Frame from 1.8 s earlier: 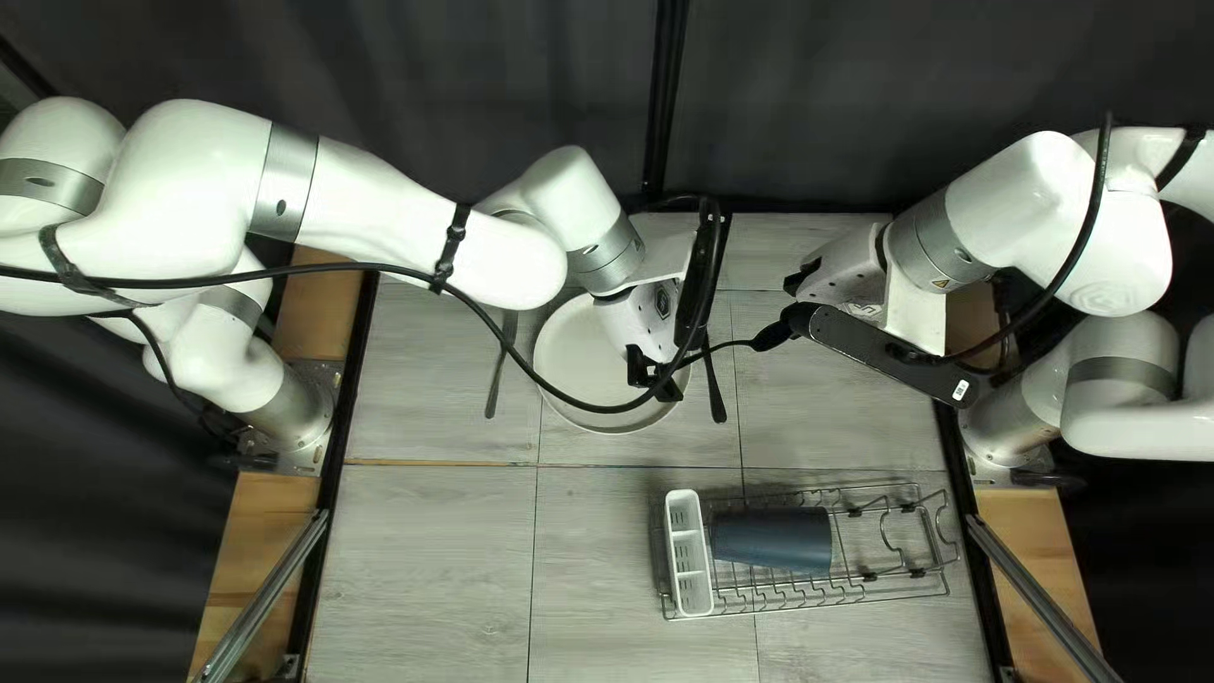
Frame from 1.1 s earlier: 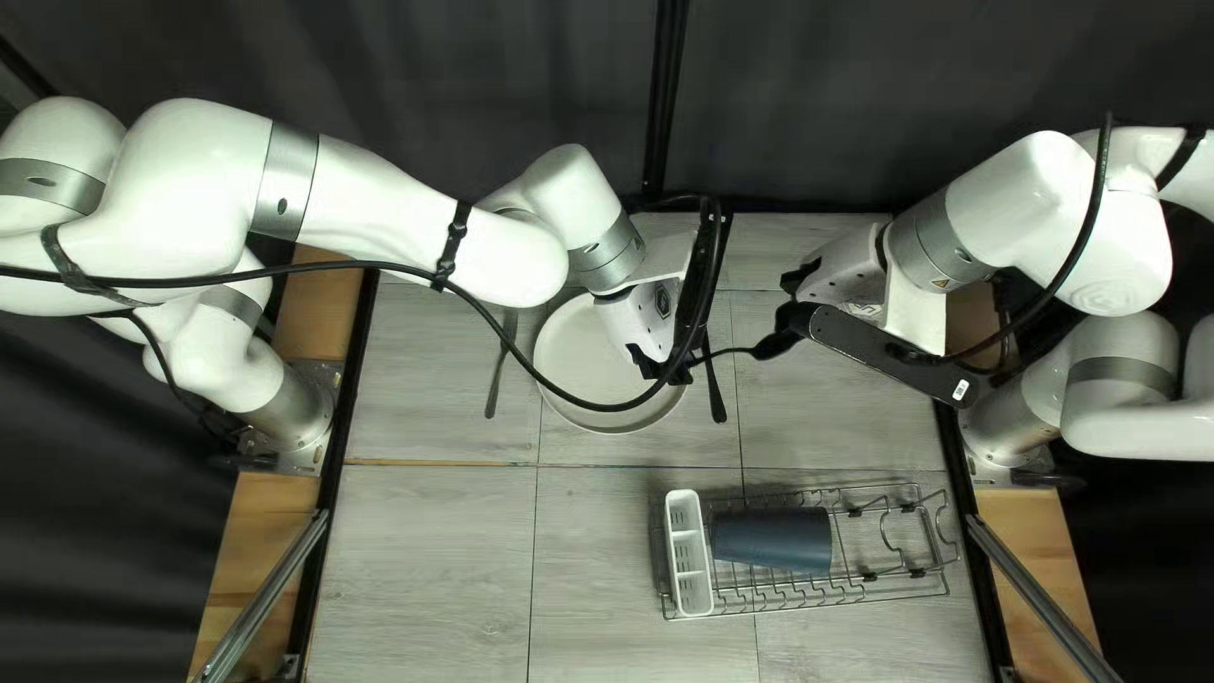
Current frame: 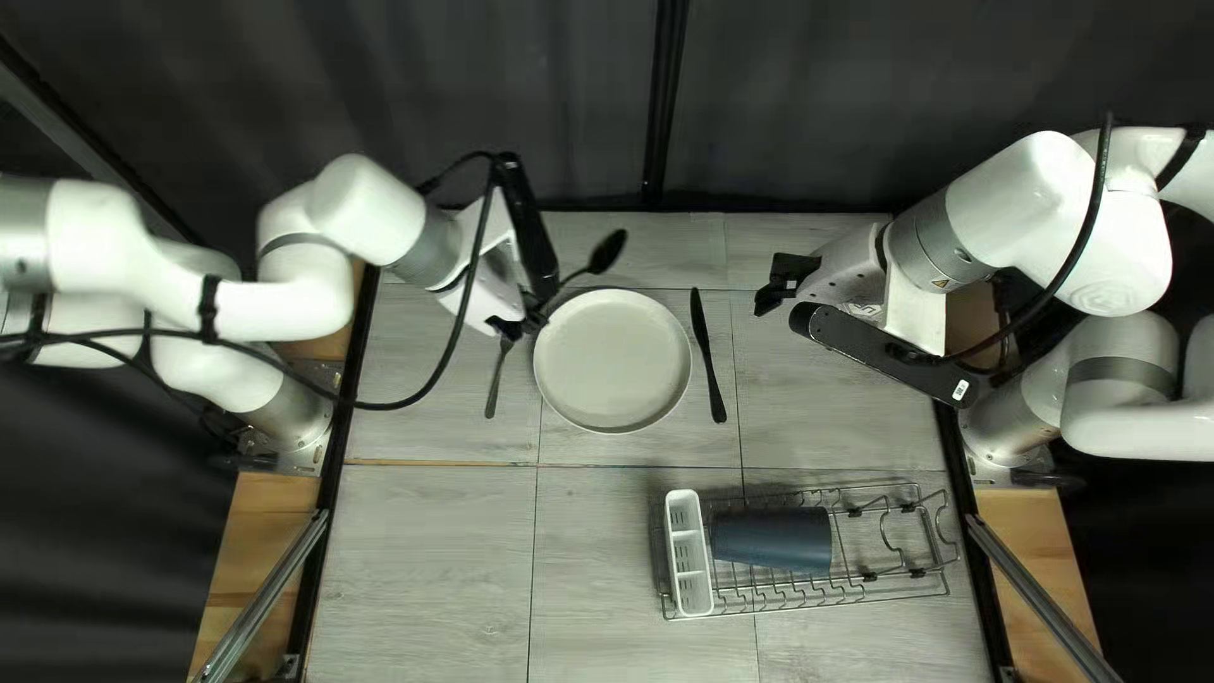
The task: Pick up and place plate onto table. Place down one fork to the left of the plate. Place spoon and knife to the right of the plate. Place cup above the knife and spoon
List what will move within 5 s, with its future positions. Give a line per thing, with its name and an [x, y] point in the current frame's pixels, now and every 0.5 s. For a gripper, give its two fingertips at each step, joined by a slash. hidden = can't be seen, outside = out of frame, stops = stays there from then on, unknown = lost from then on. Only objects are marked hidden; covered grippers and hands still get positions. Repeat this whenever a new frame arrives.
black spoon: [577, 277] [538, 260] [524, 254] [535, 261] [560, 283] [587, 324] [601, 351] stops
robot's left gripper: [531, 320]/[531, 320] [486, 306]/[486, 306] [486, 306]/[486, 306] [498, 309]/[498, 309] [534, 339]/[534, 339] [568, 380]/[568, 380] [588, 402]/[589, 402] [570, 398]/[623, 410] [548, 359]/[605, 371] [441, 294]/[497, 320] [405, 270]/[453, 307]
robot's right gripper: [831, 333]/[765, 301] [834, 332]/[768, 298] [893, 342]/[850, 275] [910, 337]/[871, 271] stops

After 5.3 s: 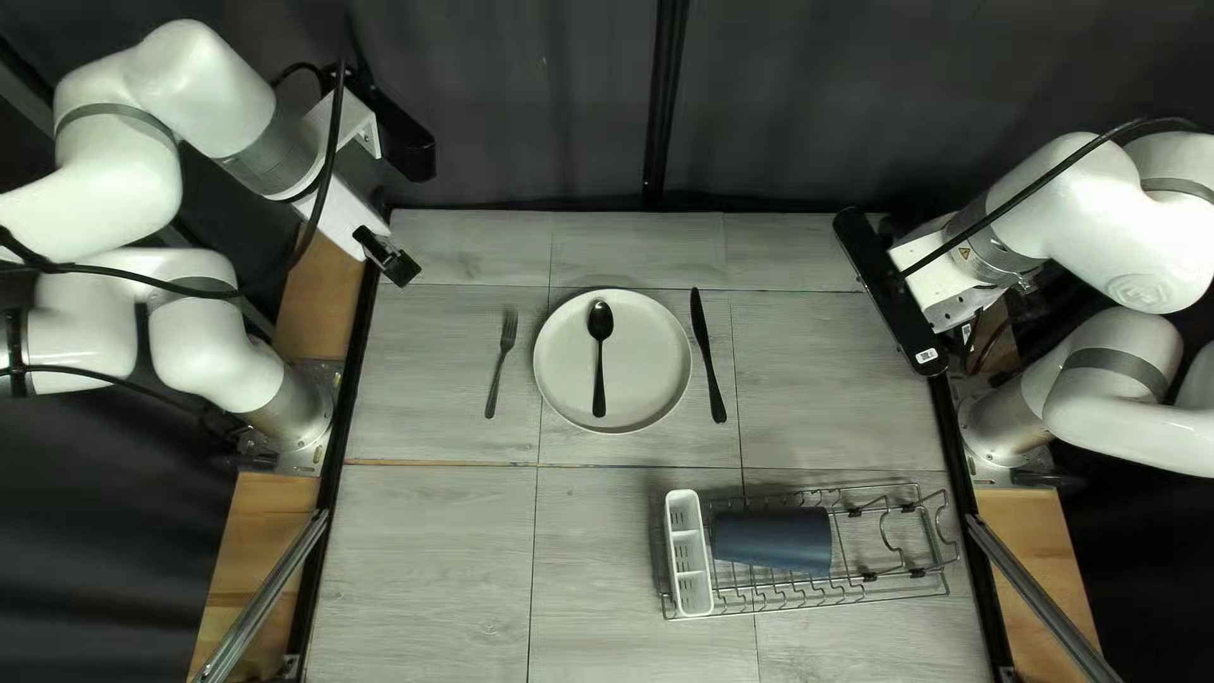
black spoon: [599, 355] [599, 355] [599, 355] [599, 355] [599, 355] [602, 354] [606, 353] [657, 342] [728, 332] [735, 338] [736, 341]
robot's right gripper: [909, 339]/[870, 274] [855, 339]/[805, 285] [736, 348]/[676, 319] [667, 358]/[606, 346] [635, 369]/[577, 363] [621, 369]/[582, 367] [604, 365]/[604, 365] [652, 350]/[652, 350] [735, 335]/[735, 335] [734, 346]/[734, 346] [763, 344]/[719, 344]

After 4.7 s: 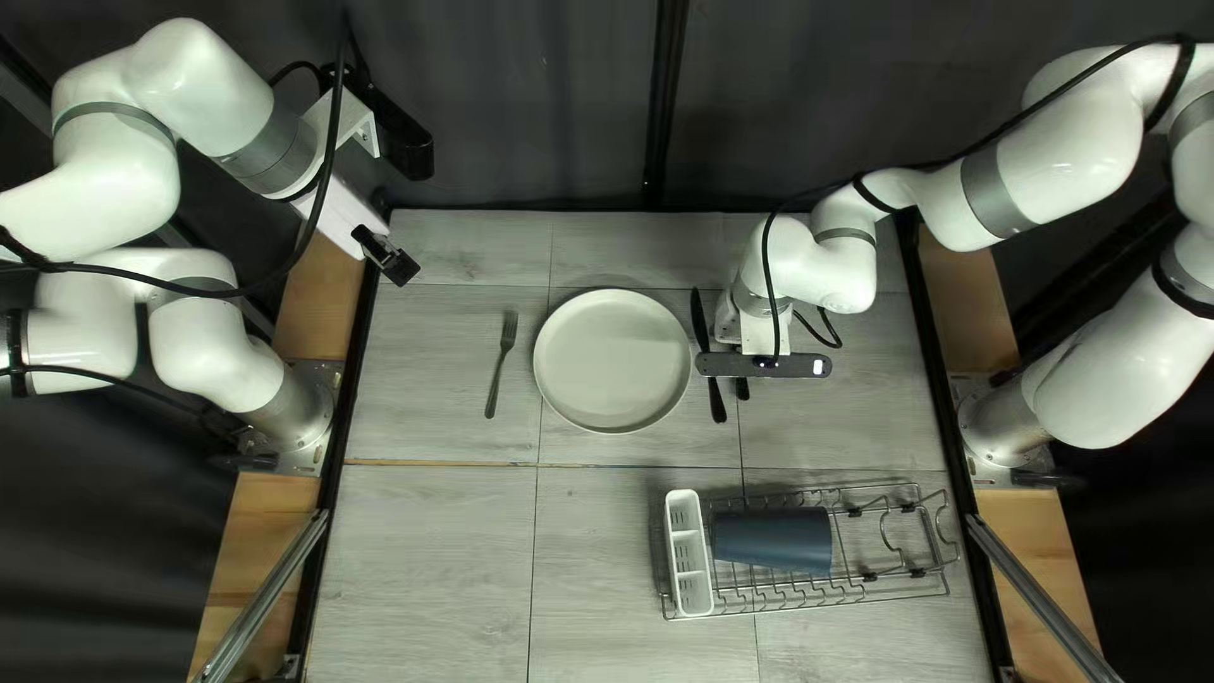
dark blue cup: [772, 539] [772, 539] [772, 539] [772, 539] [772, 539] [772, 539] [772, 539] [772, 539] [767, 509] [732, 420] [673, 352]
robot's right gripper: [737, 346]/[737, 346] [772, 338]/[716, 338] [814, 329]/[753, 303] [865, 472]/[812, 413] [837, 525]/[802, 456] [790, 582]/[775, 509] [775, 580]/[764, 509] [767, 543]/[767, 543] [776, 529]/[776, 529] [727, 405]/[727, 405] [640, 341]/[640, 341]

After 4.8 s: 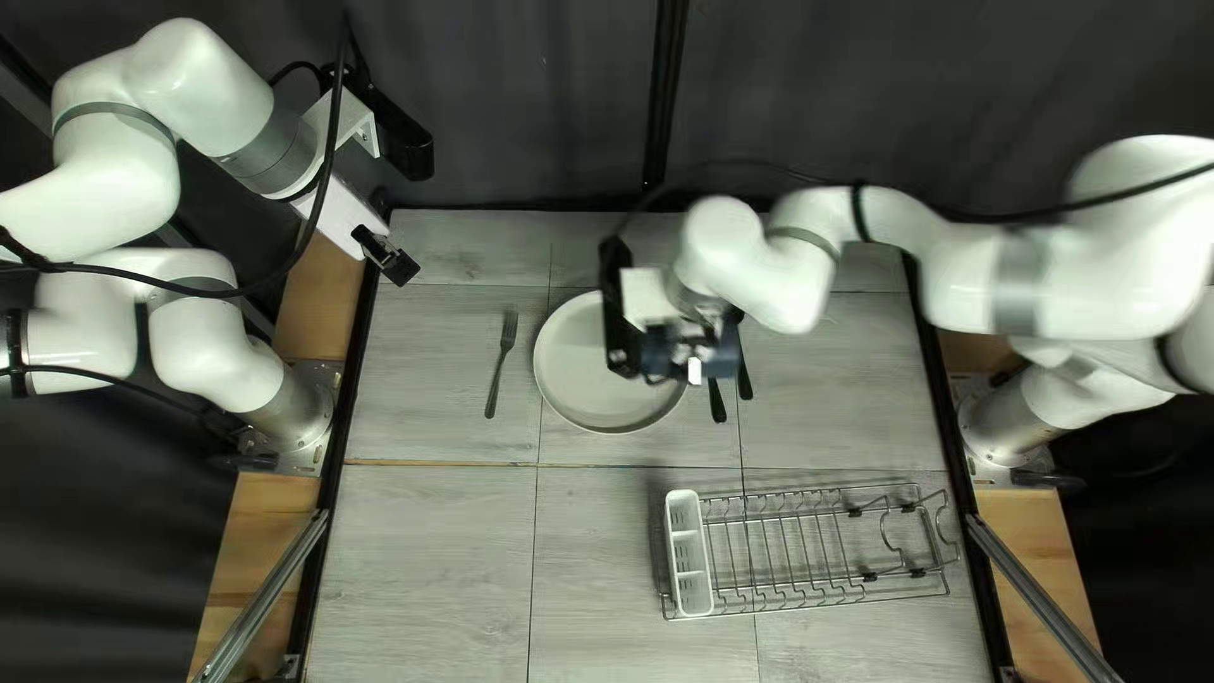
dark blue cup: [689, 351] [649, 353] [616, 356] [616, 366] [613, 387] stops
robot's right gripper: [677, 349]/[677, 349] [620, 354]/[620, 354] [636, 375]/[627, 322] [775, 390]/[729, 335] [789, 401]/[736, 351] [738, 386]/[681, 352] [725, 390]/[669, 358] [691, 388]/[639, 363] [683, 385]/[636, 363] [658, 389]/[612, 368] [626, 382]/[626, 382]

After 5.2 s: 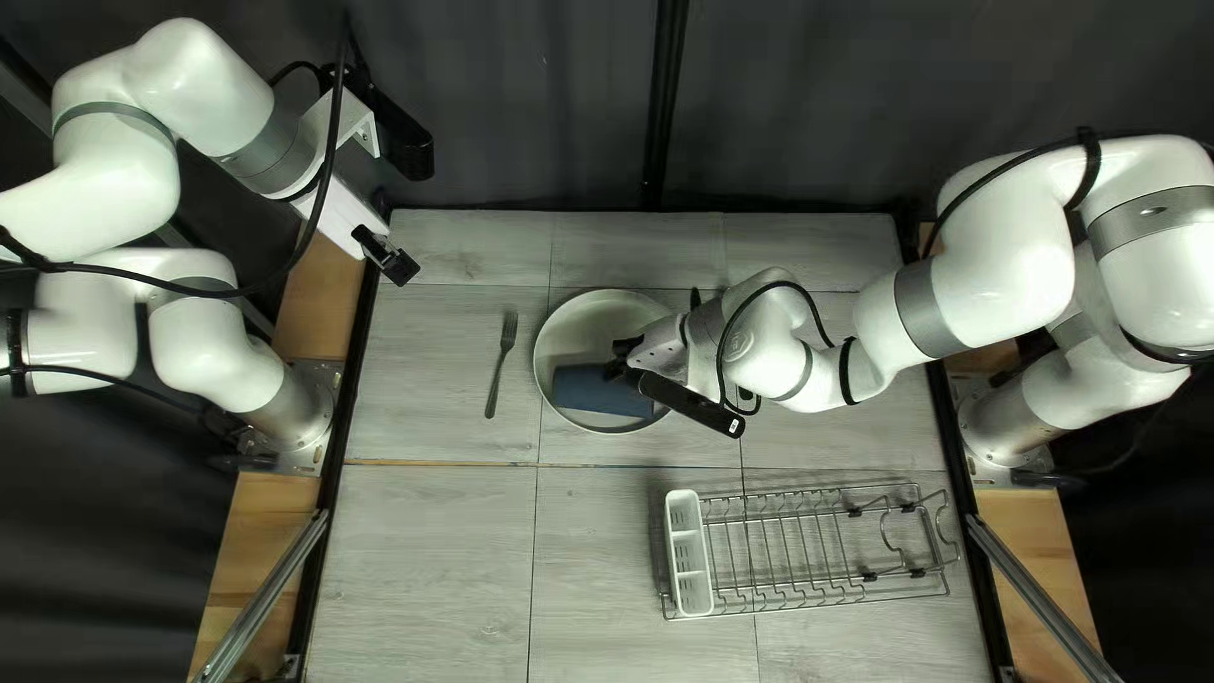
dark blue cup: [603, 389] [619, 376] stops
robot's right gripper: [626, 383]/[626, 383] [638, 334]/[638, 334] [678, 341]/[638, 304] [685, 344]/[644, 308] [685, 344]/[644, 307] [686, 344]/[645, 306] [687, 345]/[647, 307] [700, 343]/[660, 299] stops

